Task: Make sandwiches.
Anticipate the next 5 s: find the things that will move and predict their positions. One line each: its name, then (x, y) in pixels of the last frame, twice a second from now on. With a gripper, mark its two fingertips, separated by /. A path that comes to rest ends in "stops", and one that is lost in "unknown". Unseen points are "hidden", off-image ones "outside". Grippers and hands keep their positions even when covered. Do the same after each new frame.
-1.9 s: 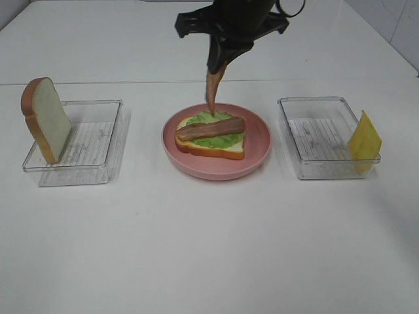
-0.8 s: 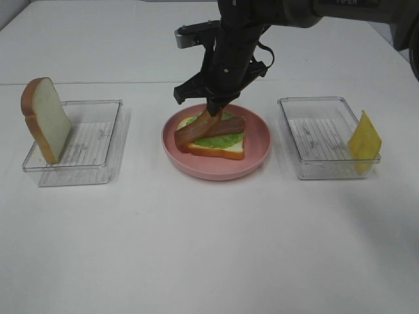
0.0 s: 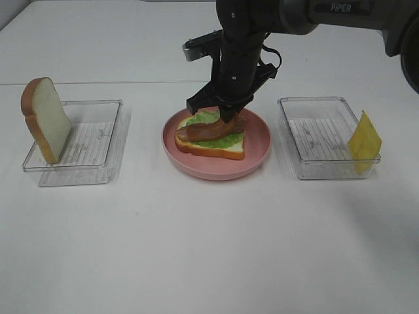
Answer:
yellow cheese slice: (364, 142) (364, 142) (364, 142) (364, 142) (364, 142) (364, 142) (364, 142) (365, 142) (366, 141) (368, 134) (356, 118)
right gripper: (227, 122)/(230, 119) (223, 117)/(259, 96) (260, 100)/(311, 80) (316, 77)/(374, 67) (335, 106)/(393, 102) (344, 128)/(401, 128) (348, 135)/(393, 135) (362, 138)/(380, 135) (370, 138)/(375, 134) (371, 131)/(377, 127) (357, 113)/(363, 109)

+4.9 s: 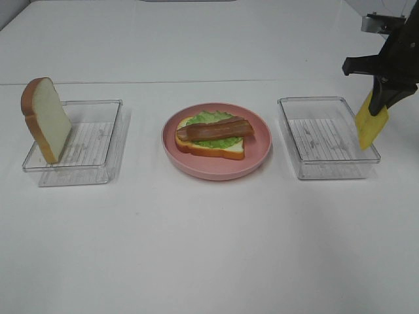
yellow cheese slice: (371, 120) (313, 112) (255, 104) (204, 98) (190, 106) (191, 125) (191, 128) (192, 131) stops
right gripper: (373, 115)/(378, 111) (315, 108)/(320, 104) (256, 101)/(261, 97) (205, 96)/(210, 92) (191, 103)/(195, 99) (195, 119)/(202, 114) (199, 110)/(222, 101) (203, 102)/(242, 87) (218, 90)/(269, 71) (250, 76)/(308, 52) (301, 85)/(369, 58)

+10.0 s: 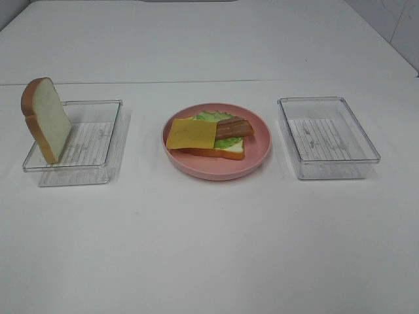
white bread slice: (46, 120) (46, 120) (46, 120) (46, 120) (46, 120) (46, 120) (46, 120) (47, 118) (49, 114) (51, 109) (50, 62)
left gripper: outside outside outside outside outside (33, 92)/(0, 103) (55, 101)/(4, 114) (63, 105)/(14, 116) (57, 100)/(23, 109) (50, 96)/(32, 102) (45, 47)/(29, 54)

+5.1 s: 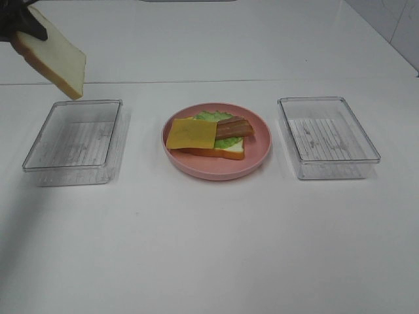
white bread slice: (50, 54) (131, 32) (163, 58) (191, 88) (214, 115) (207, 120) stops
left gripper: (44, 39)/(29, 46) (124, 10)/(108, 19) (156, 40)/(141, 49) (185, 74)/(170, 83) (208, 103)/(190, 113) (200, 101)/(153, 115) (114, 116)/(48, 103) outside outside outside outside

